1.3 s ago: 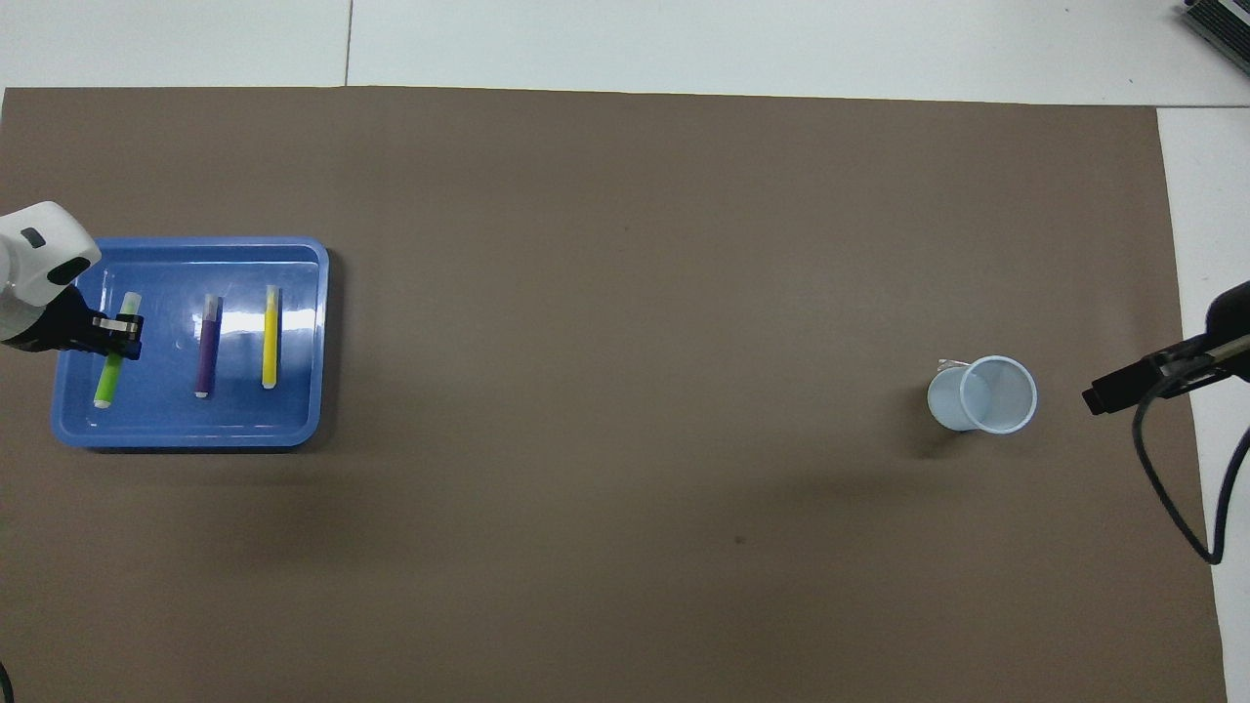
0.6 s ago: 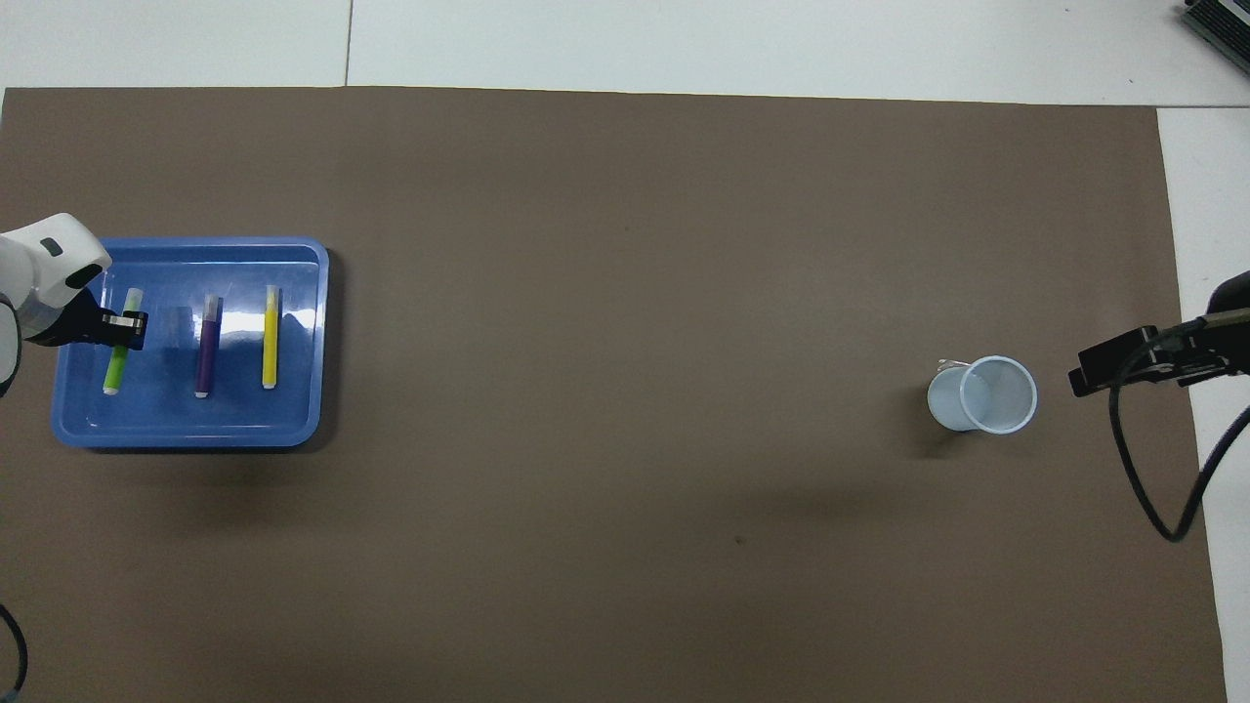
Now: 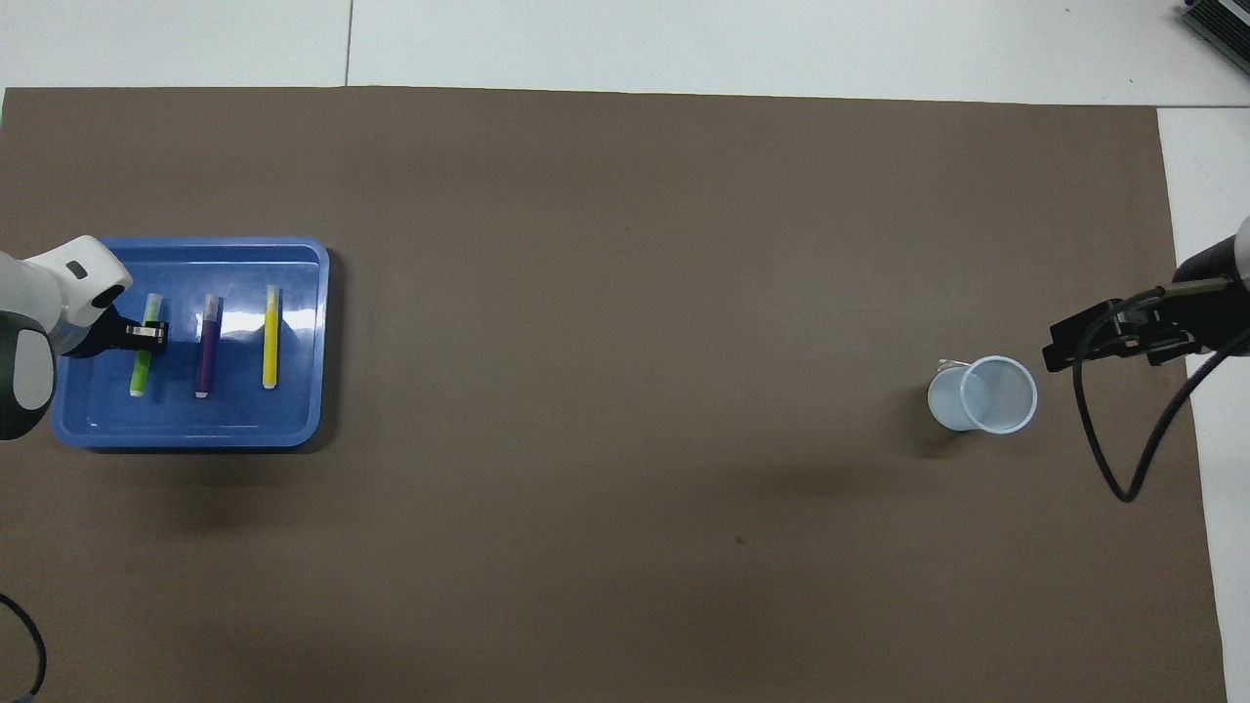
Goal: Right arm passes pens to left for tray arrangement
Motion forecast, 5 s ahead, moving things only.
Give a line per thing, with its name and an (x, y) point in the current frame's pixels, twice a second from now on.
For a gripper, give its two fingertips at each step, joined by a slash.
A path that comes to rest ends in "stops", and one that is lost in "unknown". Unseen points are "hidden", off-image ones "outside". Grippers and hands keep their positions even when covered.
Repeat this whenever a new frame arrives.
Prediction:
robot's left gripper: (152, 342)/(138, 342) (175, 345)/(114, 344) (166, 340)/(93, 339) (136, 324)/(58, 324) (121, 303)/(31, 305) (156, 285)/(58, 295) (150, 299)/(42, 311) (111, 315)/outside (149, 307)/(33, 319) (136, 307)/(20, 317) (152, 308)/(41, 318)
robot's right gripper: (1148, 354)/(1051, 360) (1146, 364)/(1047, 373) (1158, 372)/(1058, 380) (1172, 363)/(1070, 371) (1227, 355)/(1120, 357) (1223, 354)/(1117, 357) (1223, 354)/(1117, 357) (1210, 343)/(1104, 348) stops

